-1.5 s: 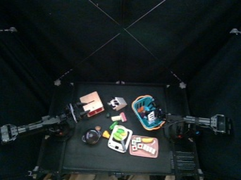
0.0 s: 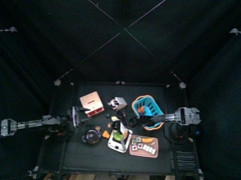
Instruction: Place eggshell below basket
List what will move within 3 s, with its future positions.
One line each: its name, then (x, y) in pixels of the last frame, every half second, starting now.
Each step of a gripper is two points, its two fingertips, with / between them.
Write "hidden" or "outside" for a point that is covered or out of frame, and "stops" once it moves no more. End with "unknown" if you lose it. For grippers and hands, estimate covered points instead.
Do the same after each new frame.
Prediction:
brown eggshell half: (110, 125) (106, 126) (102, 126) (102, 126) (103, 127) (103, 129) (103, 129)
robot's right gripper: (113, 129)/(113, 126) (103, 130)/(103, 127) (101, 131)/(102, 126) (100, 131)/(102, 126) (100, 134)/(102, 127) stops

